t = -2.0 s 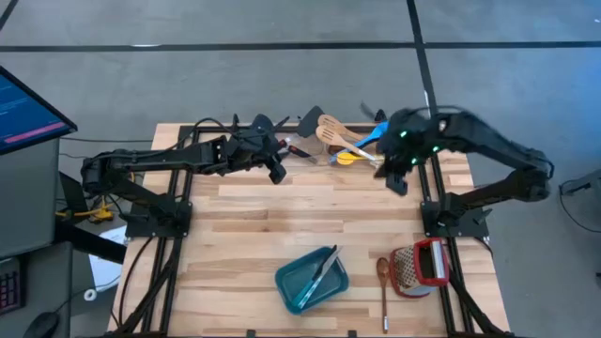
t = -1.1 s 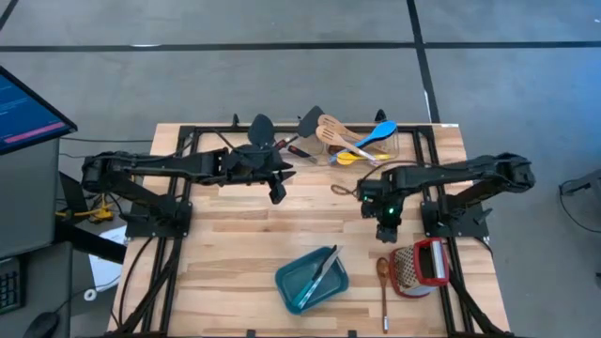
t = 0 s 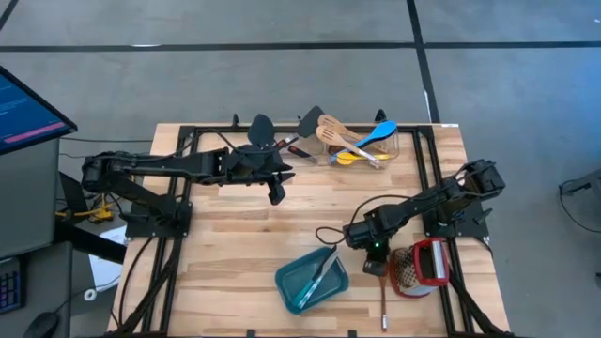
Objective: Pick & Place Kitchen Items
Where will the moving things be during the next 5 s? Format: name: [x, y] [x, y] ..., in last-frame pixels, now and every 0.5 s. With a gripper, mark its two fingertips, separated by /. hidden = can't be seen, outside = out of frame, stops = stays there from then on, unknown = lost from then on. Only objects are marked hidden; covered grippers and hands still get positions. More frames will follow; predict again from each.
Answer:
dark brown wooden spoon: [383, 291] [383, 291] [384, 287] [368, 262] [355, 237] [352, 211] [335, 199] [321, 199] stops
robot's left gripper: [292, 169]/[294, 173] [292, 169]/[294, 173] [292, 169]/[294, 173] [292, 169]/[294, 174] [292, 169]/[294, 174] [292, 169]/[294, 174] [291, 169]/[293, 174] [279, 197]/[281, 201] [282, 195]/[283, 199] [301, 191]/[301, 192] [302, 197]/[302, 197]
robot's right gripper: [376, 268]/[376, 268] [380, 271]/[380, 271] [380, 262]/[380, 262] [370, 243]/[370, 243] [365, 218]/[365, 218] [368, 198]/[368, 198] [350, 190]/[350, 190] [342, 196]/[342, 196] stops

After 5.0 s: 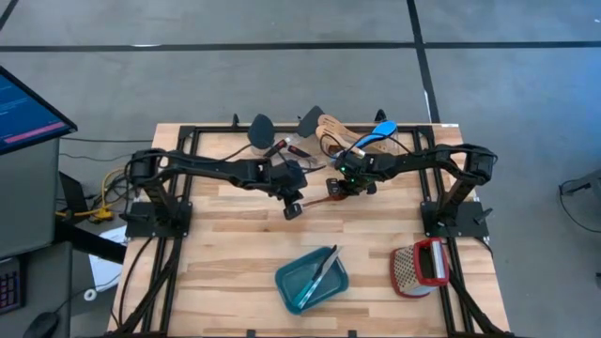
dark brown wooden spoon: [319, 200] [319, 200] [319, 201] [319, 200] [319, 198] [319, 198] [320, 185] [318, 153] [310, 139] stops
robot's left gripper: [302, 197]/[302, 197] [303, 193]/[305, 199] [303, 198]/[306, 208] [304, 202]/[306, 210] [306, 206]/[306, 206] [306, 205]/[307, 205] [308, 193]/[309, 194] [305, 164]/[305, 165] [294, 148]/[295, 149] stops
robot's right gripper: [340, 198]/[340, 198] [340, 198]/[340, 198] [339, 198]/[339, 198] [339, 197]/[339, 197] [339, 197]/[339, 197] [337, 197]/[337, 197] [340, 182]/[340, 182] [355, 163]/[355, 163] [331, 155]/[331, 155] [321, 158]/[321, 158] [314, 150]/[317, 148]

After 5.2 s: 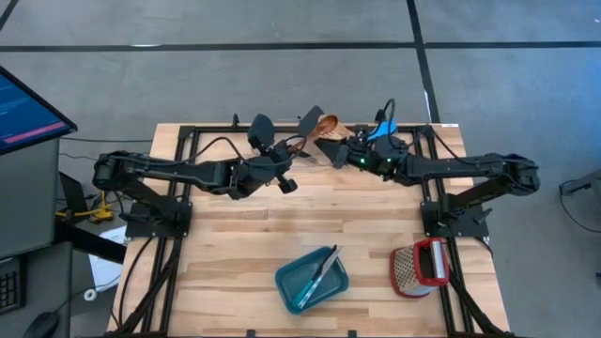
dark brown wooden spoon: [308, 138] [308, 138] [308, 138] [311, 137] [329, 135] [361, 137] [364, 146] [370, 154] stops
robot's left gripper: [292, 148]/[292, 148] [292, 148]/[293, 149] [292, 148]/[293, 149] [291, 146]/[294, 149] [283, 137]/[290, 145] [280, 134]/[287, 143] [280, 135]/[287, 143] [280, 135]/[287, 143] [280, 135]/[287, 143] [280, 135]/[287, 143] [289, 143]/[294, 151]
robot's right gripper: [315, 142]/[318, 140] [320, 125]/[323, 125] [322, 123]/[323, 123] [322, 125]/[322, 125] [341, 122]/[342, 121] [380, 121]/[380, 121] [378, 127]/[378, 127] [369, 133]/[372, 134] [375, 128]/[384, 128] [392, 111]/[398, 111] [383, 120]/[383, 120]

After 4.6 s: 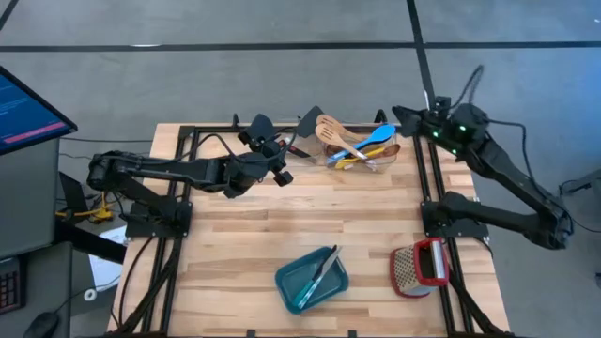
robot's left gripper: [280, 135]/[287, 143] [293, 148]/[297, 155] [290, 161]/[290, 161] [260, 156]/[260, 157] [224, 159]/[224, 159] [197, 157]/[197, 157] [198, 162]/[198, 162] [197, 162]/[197, 162] [206, 167]/[206, 167] [228, 183]/[228, 183] [232, 186]/[232, 186]
robot's right gripper: [392, 109]/[396, 108] [377, 127]/[377, 126] [361, 158]/[361, 157] [385, 164]/[385, 164] [428, 160]/[428, 160] [445, 159]/[445, 159] [440, 163]/[440, 163] [450, 164]/[450, 164] [425, 170]/[425, 170] [390, 187]/[390, 187] [377, 196]/[377, 196]

